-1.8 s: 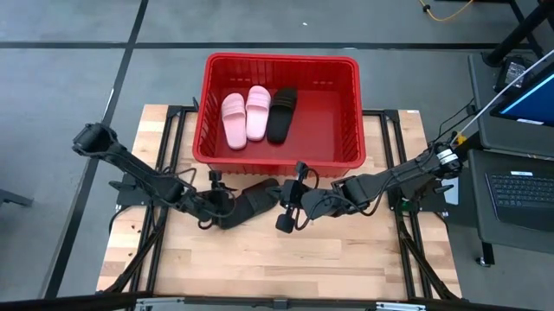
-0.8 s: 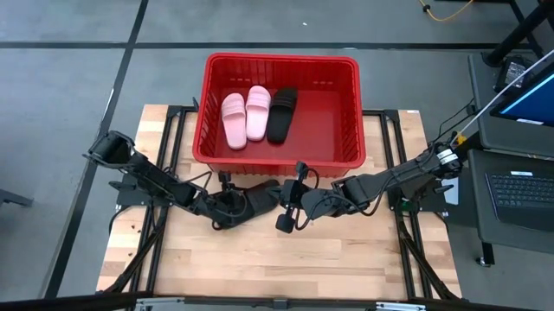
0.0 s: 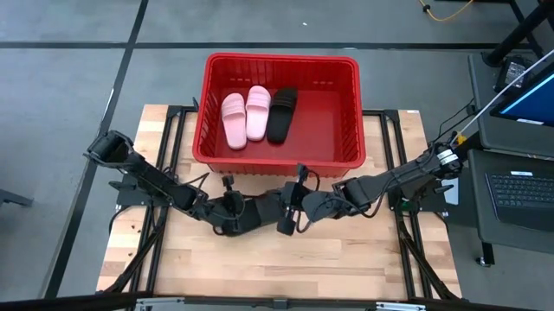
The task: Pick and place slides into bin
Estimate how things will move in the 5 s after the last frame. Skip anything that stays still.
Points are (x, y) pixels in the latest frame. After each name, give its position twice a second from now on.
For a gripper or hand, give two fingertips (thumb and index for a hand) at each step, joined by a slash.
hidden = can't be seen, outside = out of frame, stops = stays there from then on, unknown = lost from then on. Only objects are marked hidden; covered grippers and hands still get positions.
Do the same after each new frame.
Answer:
black slide sandal: (255, 212) (272, 201) (263, 161) (265, 158) (266, 158) (266, 157) (267, 158) (267, 157) (267, 155) (272, 156) (275, 158)
robot's left gripper: (256, 197)/(256, 198) (266, 189)/(266, 189) (251, 149)/(251, 149) (252, 145)/(252, 145) (253, 145)/(253, 145) (253, 145)/(253, 145) (255, 145)/(256, 146) (256, 146)/(256, 146) (253, 148)/(253, 148) (256, 150)/(256, 151) (257, 151)/(257, 151)
robot's right gripper: (267, 193)/(267, 193) (284, 197)/(284, 197) (292, 184)/(292, 183) (277, 177)/(281, 169) (268, 175)/(275, 160) (263, 176)/(269, 163) (262, 168)/(267, 158) (269, 163)/(273, 154) (273, 158)/(277, 149) (275, 154)/(279, 146) (275, 151)/(278, 146)

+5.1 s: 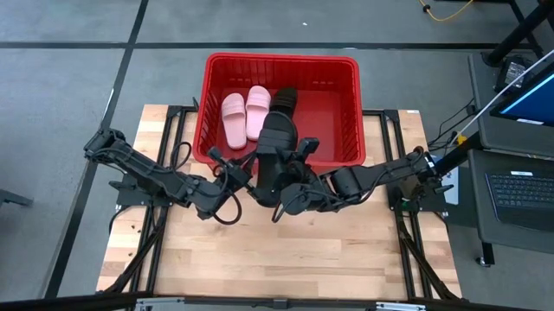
black slide sandal: (276, 159) (277, 161) (274, 162) (278, 149) (286, 133) (289, 103) (296, 84) (302, 84) (304, 92) (310, 97) (311, 104)
robot's left gripper: (257, 151)/(257, 151) (258, 151)/(259, 152) (256, 149)/(261, 155) (244, 147)/(248, 153) (224, 154)/(224, 154) (209, 144)/(209, 144) (201, 129)/(201, 129) (200, 125)/(200, 125) (200, 123)/(200, 123) stops
robot's right gripper: (275, 151)/(277, 147) (277, 150)/(278, 149) (276, 151)/(276, 150) (280, 140)/(281, 139) (296, 117)/(297, 116) (296, 89)/(296, 88) (301, 66)/(302, 64) (308, 66)/(308, 65) (305, 78)/(306, 77) (315, 86)/(315, 85) (315, 91)/(316, 91)

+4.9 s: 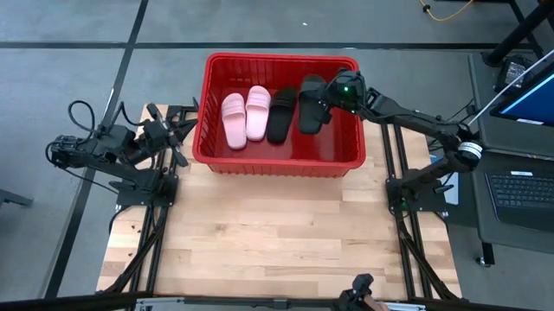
black slide sandal: (312, 104) (311, 107) (310, 108) (308, 110) (307, 111) (306, 112) stops
human hand: (357, 307)/(366, 295) (348, 294)/(358, 281) (347, 290)/(357, 277) (341, 287)/(353, 274) (339, 286)/(350, 273) (338, 286)/(349, 273) (338, 286)/(350, 272) (338, 287)/(351, 273) (338, 288)/(351, 275) (335, 293)/(346, 280) outside
robot's left gripper: (199, 121)/(199, 121) (198, 118)/(198, 119) (198, 119)/(198, 119) (198, 119)/(198, 119) (198, 119)/(198, 119) (198, 120)/(198, 120) (198, 120)/(198, 120) (200, 123)/(200, 123) (200, 123)/(200, 123) (202, 127)/(202, 127) (204, 132)/(204, 132)
robot's right gripper: (316, 89)/(317, 89) (312, 95)/(313, 94) (314, 94)/(315, 94) (310, 96)/(311, 95) (309, 99)/(309, 98) (309, 100)/(310, 99) (310, 104)/(311, 101) (310, 105)/(311, 101) (307, 108)/(310, 101) (307, 109)/(309, 102) (291, 102)/(294, 94)

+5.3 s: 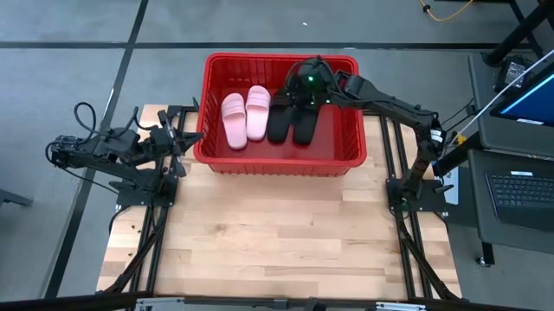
robot's left gripper: (205, 135)/(205, 135) (207, 147)/(207, 147) (208, 156)/(208, 156) (204, 159)/(204, 159) (209, 160)/(209, 160) stops
robot's right gripper: (282, 101)/(286, 93) (270, 117)/(275, 109) (264, 155)/(264, 155) (258, 174)/(259, 173) (251, 179)/(251, 178) (249, 178)/(250, 177) (280, 165)/(281, 164) (337, 169)/(337, 168) (360, 167)/(360, 166) (360, 166)/(360, 165) (353, 187)/(353, 187)

